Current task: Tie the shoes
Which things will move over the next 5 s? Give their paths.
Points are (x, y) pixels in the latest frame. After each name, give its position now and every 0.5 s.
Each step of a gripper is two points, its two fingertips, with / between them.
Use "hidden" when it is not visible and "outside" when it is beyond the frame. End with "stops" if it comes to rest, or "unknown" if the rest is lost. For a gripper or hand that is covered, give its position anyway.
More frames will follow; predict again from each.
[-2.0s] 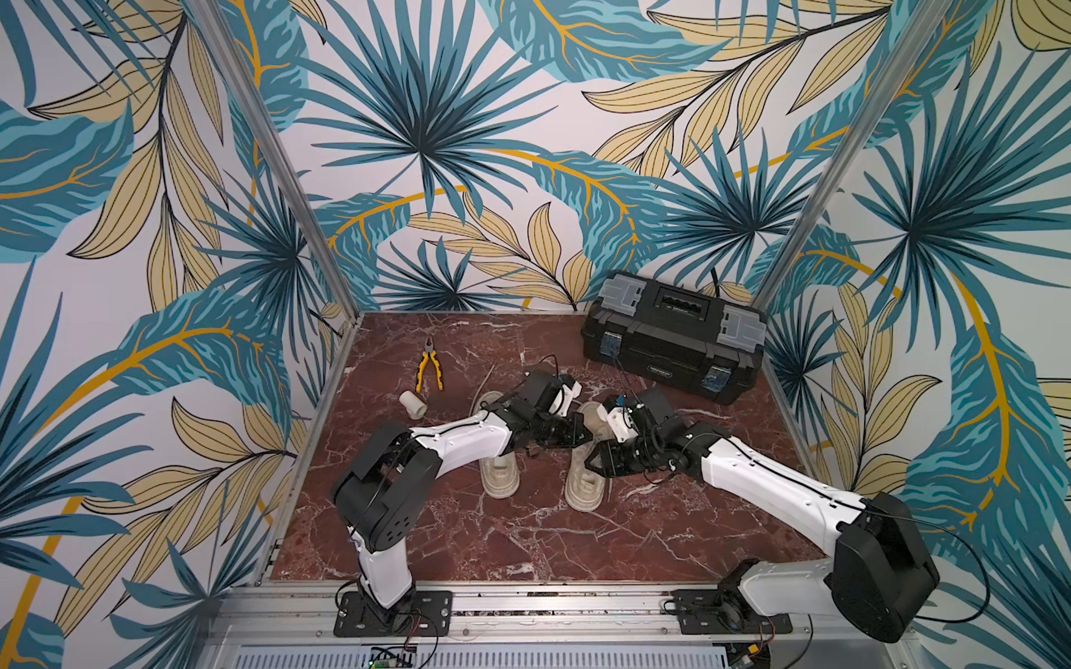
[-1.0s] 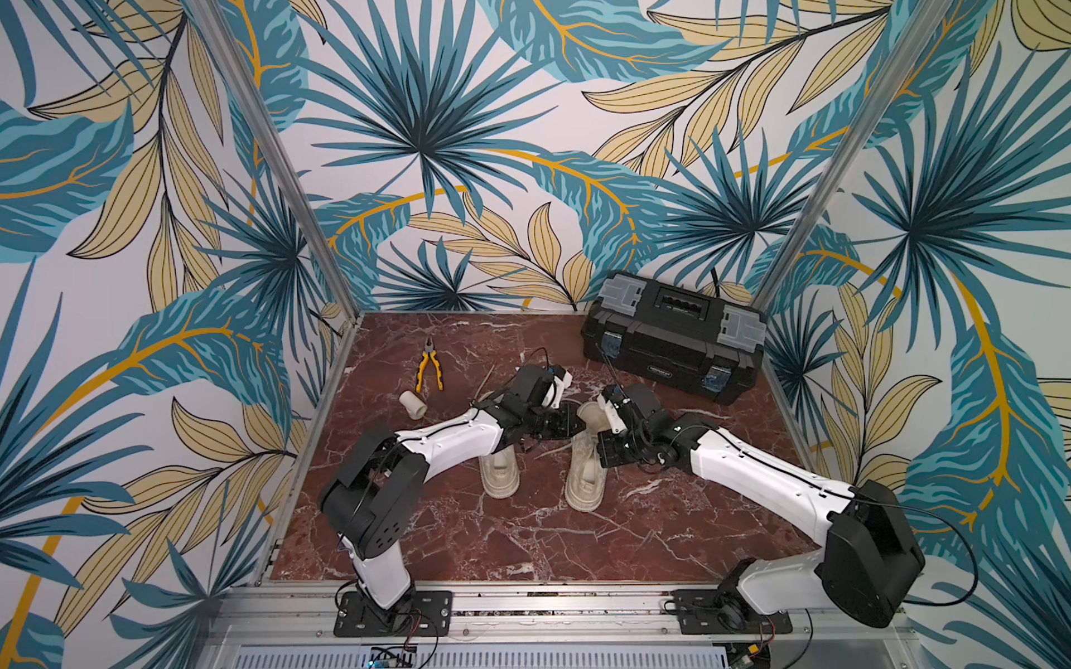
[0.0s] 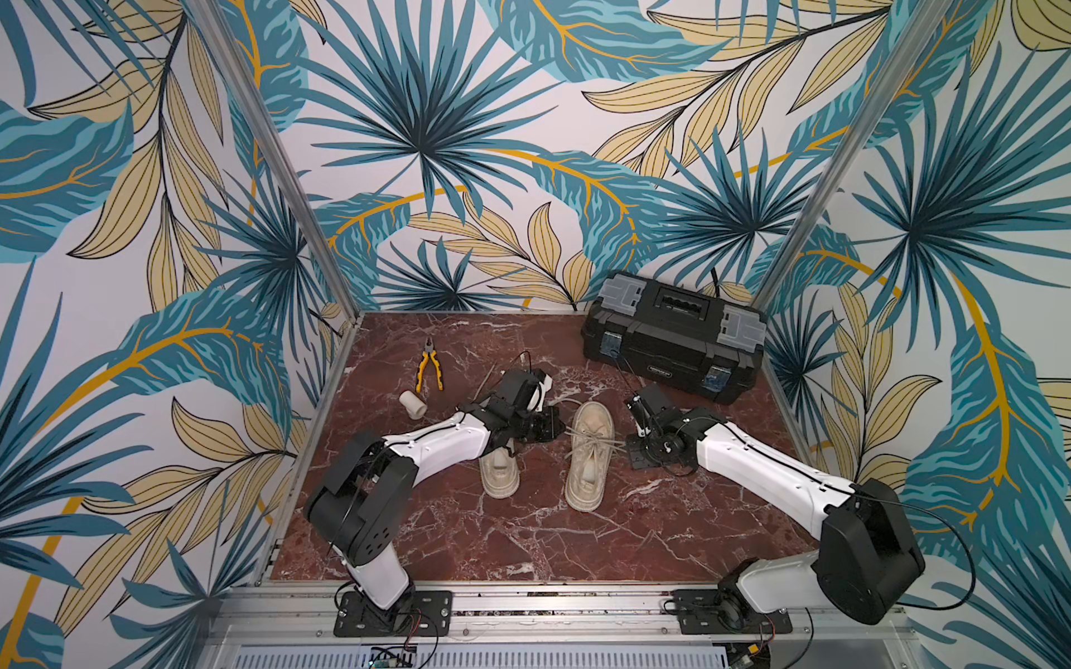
beige lace-up shoe: (589, 455) (591, 455) (597, 456) (600, 456) (603, 455) (625, 455) (654, 455) stops
beige lace-up shoe: (497, 445) (497, 445) (497, 445) (497, 445) (497, 445) (497, 445) (497, 445) (497, 445) (498, 445) (513, 454) (529, 462)
robot's left gripper: (563, 427)/(563, 427) (555, 428)/(555, 428) (541, 423)/(541, 423) (522, 404)/(542, 402) (465, 418)/(493, 412) (466, 435)/(494, 430) (480, 452)/(508, 450) (482, 455)/(497, 454) (485, 455)/(492, 455) (508, 464)/(509, 464) (515, 471)/(533, 472)
robot's right gripper: (642, 454)/(643, 454) (647, 455)/(647, 455) (653, 459)/(660, 458) (626, 449)/(646, 448) (597, 459)/(609, 458) (649, 449)/(652, 449) (635, 423)/(653, 419) (585, 408)/(601, 402) (581, 413)/(592, 408) (609, 419)/(609, 419) (622, 446)/(631, 443)

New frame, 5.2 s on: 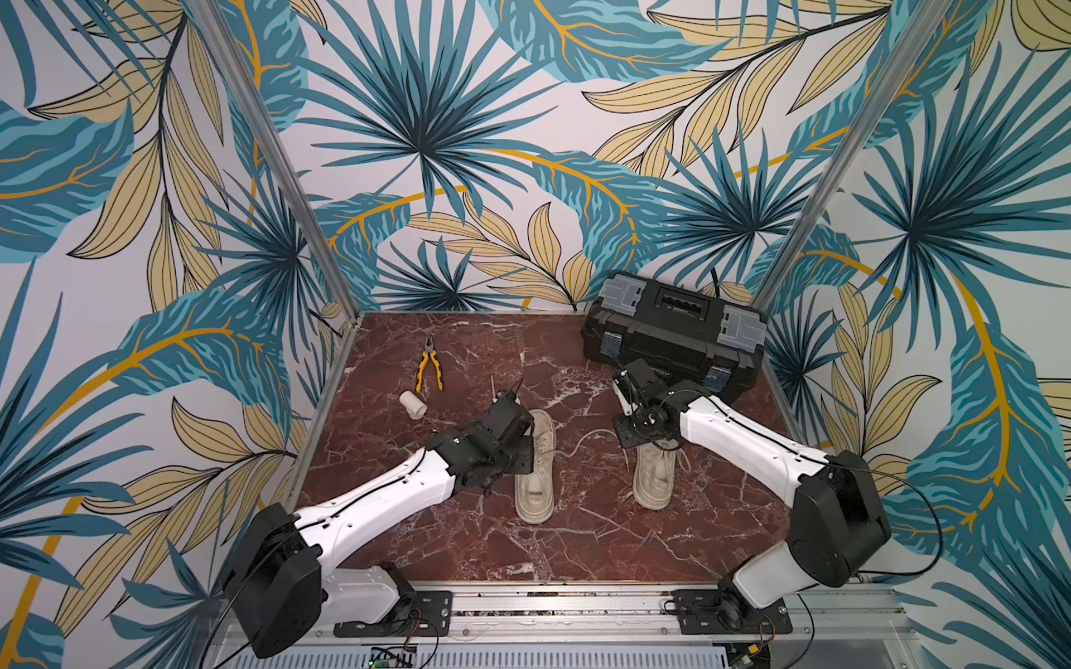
robot's left gripper: (510, 452)/(532, 452) (477, 419)/(500, 419) (492, 404)/(511, 406) (495, 406)/(504, 407) (497, 408)/(497, 408) (513, 377)/(513, 377) (550, 393)/(551, 393) (555, 395)/(556, 395) (523, 393)/(546, 406) (537, 402)/(558, 417) (553, 405)/(566, 414)
robot's right gripper: (622, 435)/(638, 430) (629, 422)/(657, 414) (641, 430)/(684, 421) (647, 430)/(693, 423) (653, 426)/(700, 421) (602, 404)/(626, 415) (569, 371)/(576, 395) (555, 380)/(556, 382) (564, 361)/(564, 362) stops

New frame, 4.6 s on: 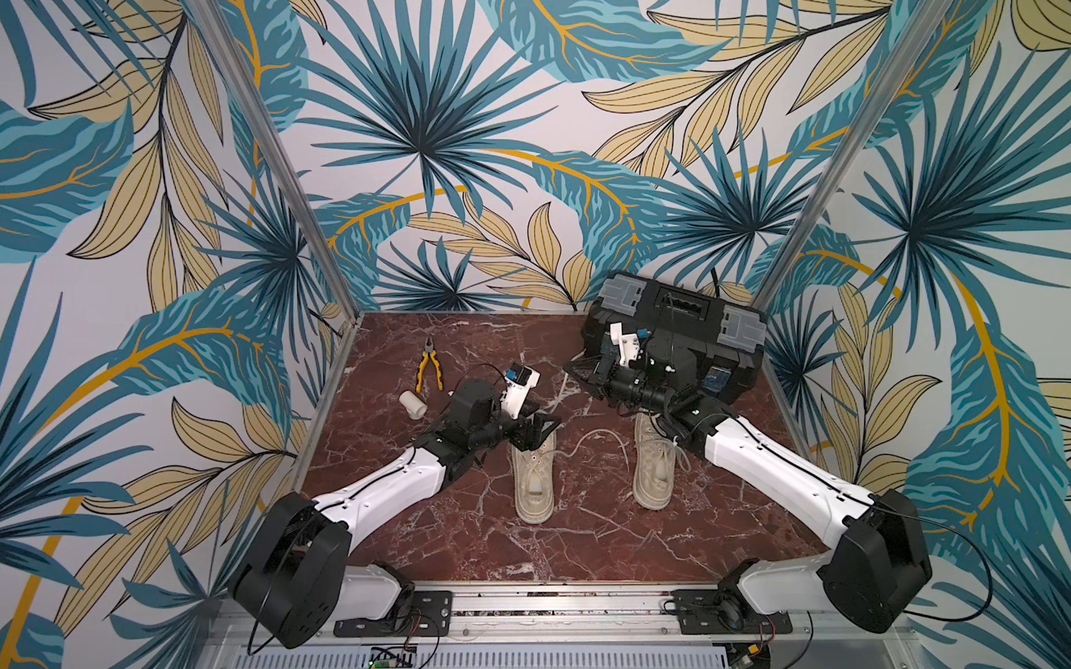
robot's right gripper: (565, 365)/(566, 366) (566, 369)/(567, 369) (568, 368)/(569, 368) (588, 397)/(610, 396) (616, 447)/(639, 442) (609, 448)/(629, 444) (613, 447)/(616, 446) (605, 413)/(605, 413) (575, 384)/(575, 384) (555, 385)/(556, 385) (542, 381)/(542, 380)

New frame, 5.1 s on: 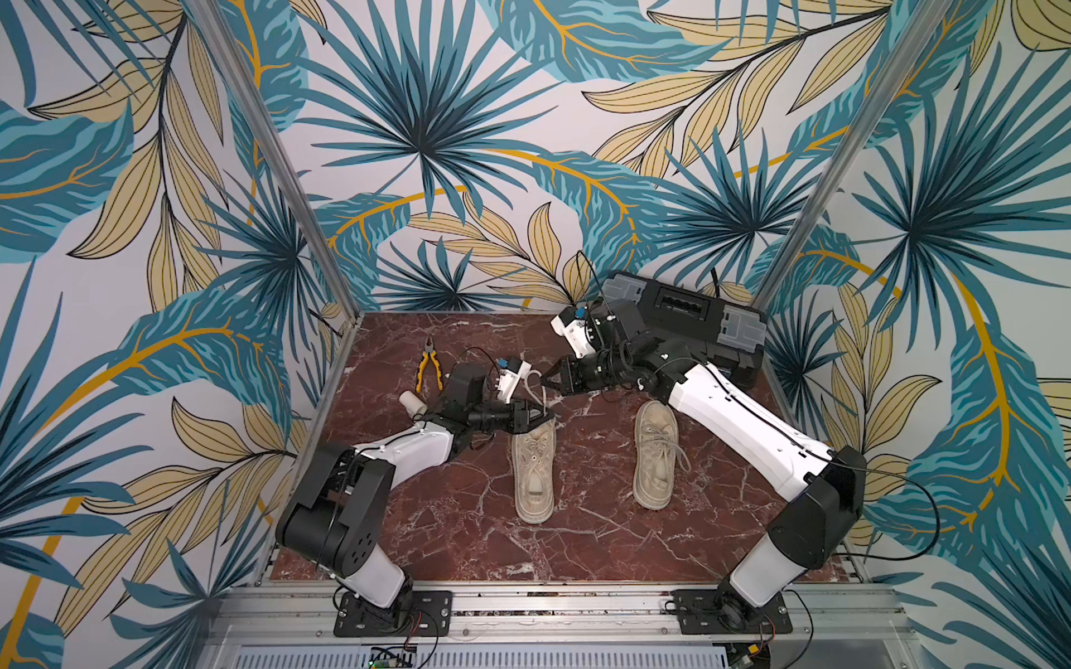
robot's right gripper: (542, 380)/(542, 380) (542, 381)/(543, 381) (575, 365)/(575, 365) (550, 375)/(564, 372) (567, 413)/(582, 407) (544, 415)/(557, 408) (558, 410)/(559, 410) (564, 408)/(564, 408) (553, 419)/(553, 419) (552, 417)/(552, 417) (553, 426)/(553, 426)

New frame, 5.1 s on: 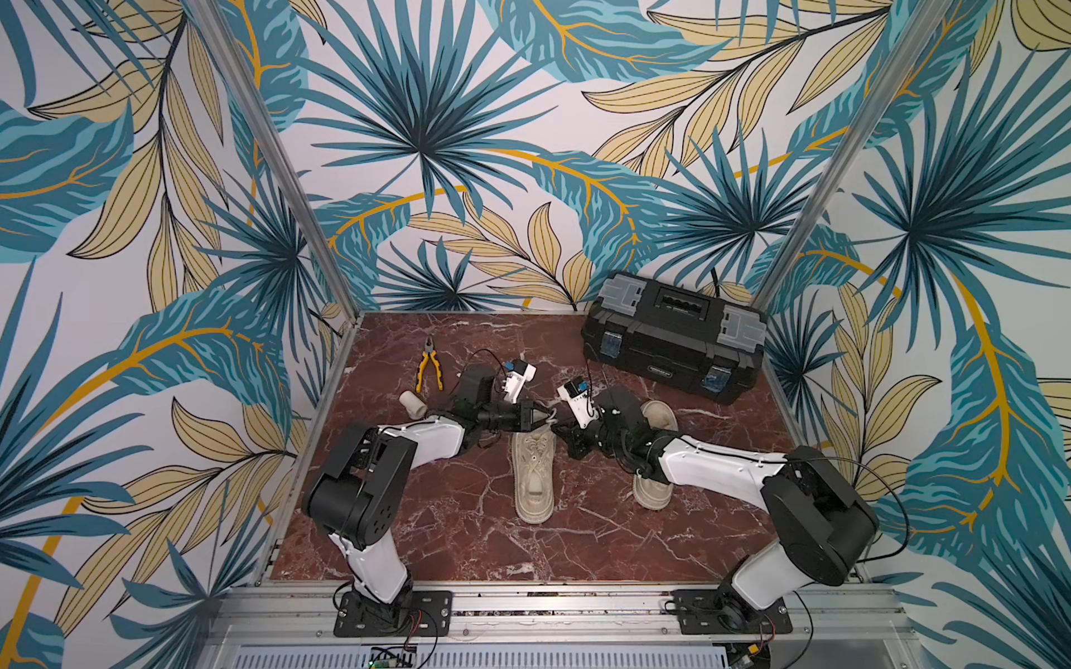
robot's right gripper: (553, 427)/(553, 427) (552, 434)/(560, 428) (572, 435)/(584, 427) (567, 429)/(577, 424) (556, 422)/(563, 421) (557, 419)/(557, 418) (558, 426)/(558, 426) (547, 433)/(548, 433) (547, 426)/(547, 426) (544, 423)/(544, 423) (551, 430)/(552, 430)

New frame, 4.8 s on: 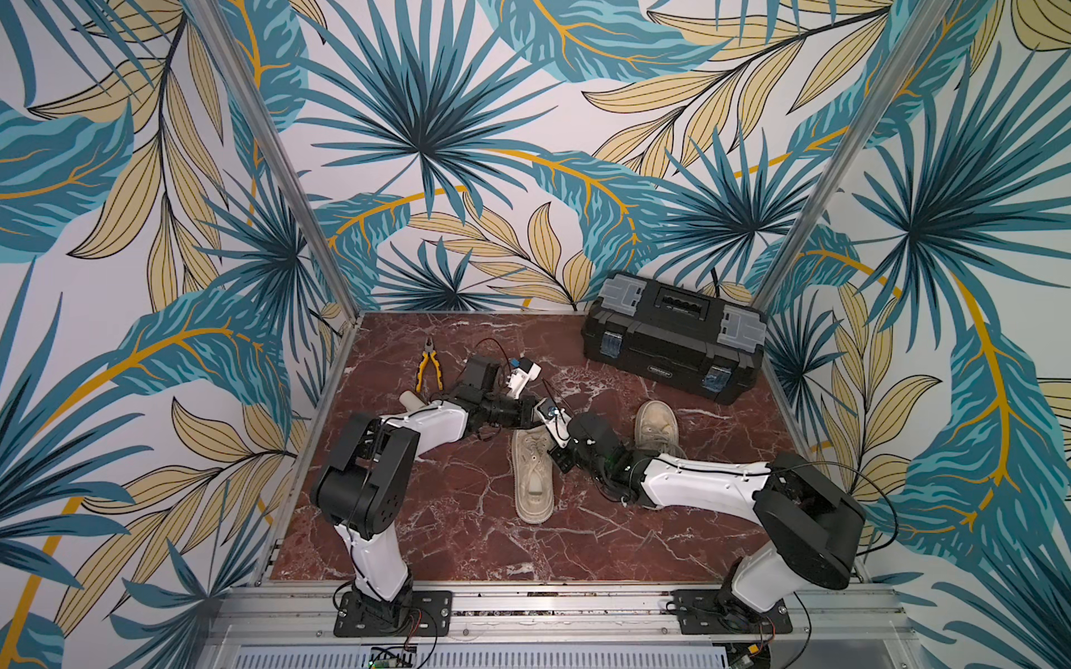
robot's left gripper: (556, 418)/(557, 418) (556, 417)/(557, 417) (551, 412)/(552, 412) (549, 413)/(550, 413) (550, 415)/(550, 414) (550, 414)/(551, 414) (546, 416)/(546, 416) (543, 418)/(544, 418) (540, 420)/(541, 420) (517, 441)/(531, 439) (485, 440)/(509, 431)
robot's right gripper: (549, 428)/(550, 427) (544, 432)/(544, 431) (536, 429)/(536, 429) (542, 429)/(542, 428) (549, 446)/(551, 443) (546, 447)/(561, 430) (571, 456)/(586, 444) (555, 459)/(568, 450) (563, 459)/(563, 458) (574, 471)/(574, 470) (579, 473)/(580, 472)

